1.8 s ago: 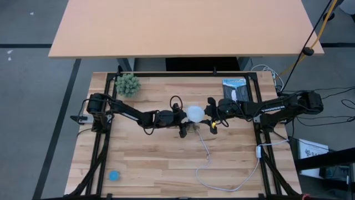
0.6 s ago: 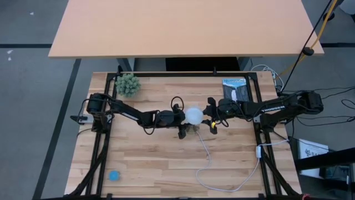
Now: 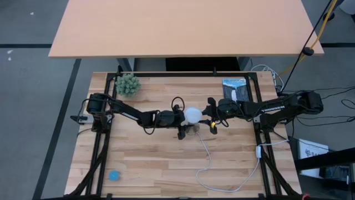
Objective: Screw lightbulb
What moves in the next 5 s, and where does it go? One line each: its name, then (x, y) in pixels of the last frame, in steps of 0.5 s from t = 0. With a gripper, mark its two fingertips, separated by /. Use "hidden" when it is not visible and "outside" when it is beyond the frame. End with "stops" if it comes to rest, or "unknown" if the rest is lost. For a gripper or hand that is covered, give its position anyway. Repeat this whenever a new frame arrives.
robot's left gripper: (192, 118)/(194, 125) (191, 116)/(194, 126) (193, 115)/(195, 127) (193, 116)/(195, 127) (193, 114)/(196, 125) (193, 115)/(196, 126) (193, 115)/(196, 126) (193, 115)/(196, 126) (192, 116)/(195, 127) (191, 116)/(194, 127) (185, 114)/(188, 125)

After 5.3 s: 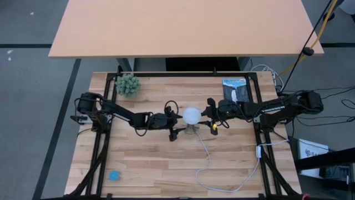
robot's left gripper: (183, 117)/(185, 128) (183, 117)/(186, 128) (186, 117)/(189, 128) (186, 118)/(189, 128) (186, 121)/(189, 132) (185, 124)/(187, 131) (189, 131)/(189, 132) (189, 130)/(189, 130) stops
robot's right gripper: (197, 122)/(197, 116) (197, 122)/(197, 116) (197, 122)/(197, 116) (197, 122)/(197, 116) (197, 122)/(197, 116) (197, 122)/(197, 116) (197, 122)/(197, 116) (199, 123)/(199, 117) (209, 124)/(210, 122) (205, 118)/(205, 118) (202, 115)/(202, 115)

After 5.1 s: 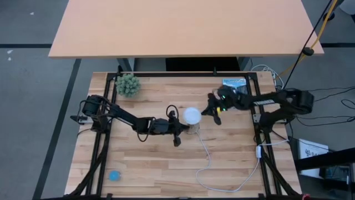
robot's right gripper: (200, 114)/(200, 114) (195, 117)/(195, 117) (197, 114)/(197, 114) (195, 114)/(195, 114) (195, 118)/(195, 118) (195, 119)/(195, 119) (194, 117)/(194, 117) (196, 123)/(196, 123) (194, 116)/(194, 116) (196, 124)/(196, 124) (194, 117)/(194, 117)

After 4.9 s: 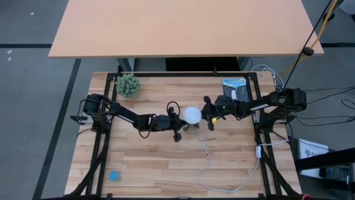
white light bulb: (192, 116) (192, 117) (192, 118) (193, 119) (194, 120) (193, 123) (193, 125) (193, 126) (193, 126) (193, 126) (190, 123)
round lamp base with white cord: (191, 126) (191, 127) (191, 128) (191, 128) (192, 129) (192, 132) (191, 134) (191, 135) (191, 135) (191, 135) (189, 132)
robot's left gripper: (188, 122)/(188, 123) (187, 120)/(188, 121) (187, 124)/(187, 125) (188, 121)/(188, 122) (189, 125)/(189, 126) (188, 119)/(189, 120) (188, 128)/(188, 128) (188, 128)/(188, 128) (185, 126)/(186, 127) (181, 133)/(181, 134) (181, 135)/(181, 136)
robot's right gripper: (194, 116)/(194, 116) (194, 121)/(194, 121) (195, 121)/(195, 121) (195, 124)/(195, 124) (195, 119)/(195, 119) (195, 125)/(195, 125) (197, 124)/(197, 124) (200, 133)/(200, 133) (202, 131)/(202, 131) (205, 136)/(205, 136) (196, 139)/(196, 139)

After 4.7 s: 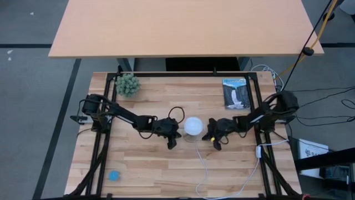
white light bulb: (193, 126) (188, 121) (186, 117) stops
round lamp base with white cord: (191, 135) (187, 130) (186, 126) stops
robot's left gripper: (181, 136)/(181, 137) (181, 132)/(182, 133) (181, 131)/(182, 132) (182, 130)/(183, 130) (184, 133)/(184, 134) (174, 123)/(174, 123) (174, 118)/(174, 118) stops
robot's right gripper: (202, 139)/(202, 139) (195, 131)/(195, 131) (198, 126)/(198, 126) (200, 119)/(200, 119) (201, 117)/(201, 117) (202, 122)/(202, 122) (201, 121)/(201, 121) (202, 122)/(202, 122) (202, 122)/(202, 122) (206, 123)/(206, 123) (214, 120)/(214, 120)

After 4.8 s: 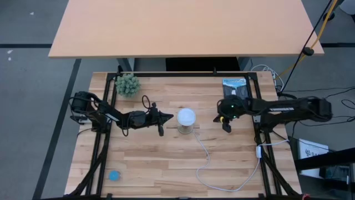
robot's left gripper: (174, 116)/(174, 116) (174, 116)/(174, 116) (174, 117)/(174, 117) (174, 115)/(174, 115) (174, 115)/(174, 115) (174, 115)/(174, 115) (176, 121)/(176, 121) (177, 128)/(177, 128) (169, 124)/(169, 124) (172, 119)/(172, 119) (179, 116)/(179, 116)
robot's right gripper: (213, 121)/(213, 121) (216, 118)/(216, 118) (216, 118)/(216, 118) (215, 117)/(215, 117) (215, 117)/(215, 117) (215, 117)/(215, 117) (215, 114)/(215, 114) (216, 114)/(216, 114) (217, 117)/(217, 117) (214, 121)/(214, 121) (211, 121)/(211, 121)

